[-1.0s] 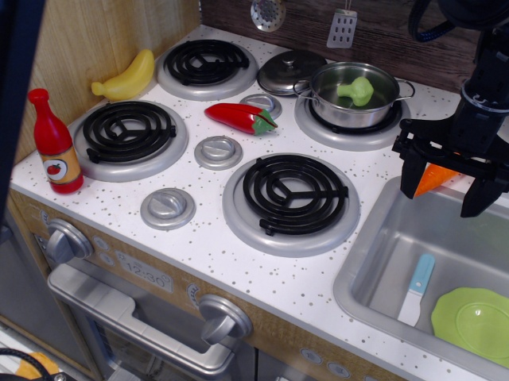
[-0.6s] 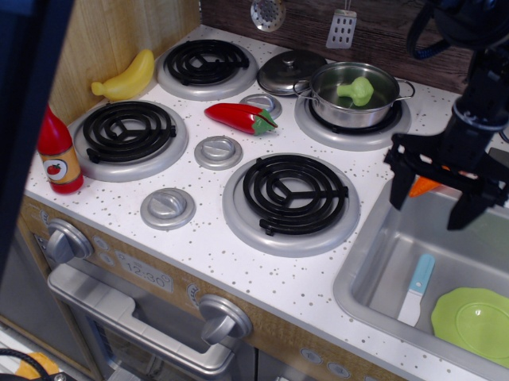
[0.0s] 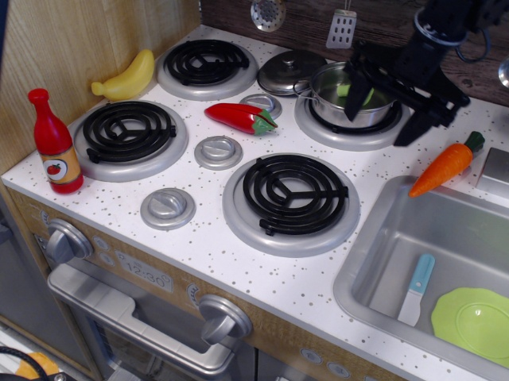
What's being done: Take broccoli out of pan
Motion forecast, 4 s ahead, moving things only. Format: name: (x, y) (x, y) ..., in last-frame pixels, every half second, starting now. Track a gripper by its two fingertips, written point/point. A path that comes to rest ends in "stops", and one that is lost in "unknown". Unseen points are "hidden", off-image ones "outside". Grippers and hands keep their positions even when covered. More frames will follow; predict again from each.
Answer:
green toy broccoli: (356, 91) (356, 91) (356, 91) (358, 92) (360, 94) (358, 87) (356, 82) (332, 79) (303, 114)
black gripper: (350, 120)/(399, 145) (347, 69)/(390, 97) (347, 71)/(390, 98) (341, 84)/(385, 104) (336, 97)/(380, 110) (337, 90)/(377, 104) (336, 85)/(371, 102) (311, 85)/(344, 103) (282, 121)/(318, 140)

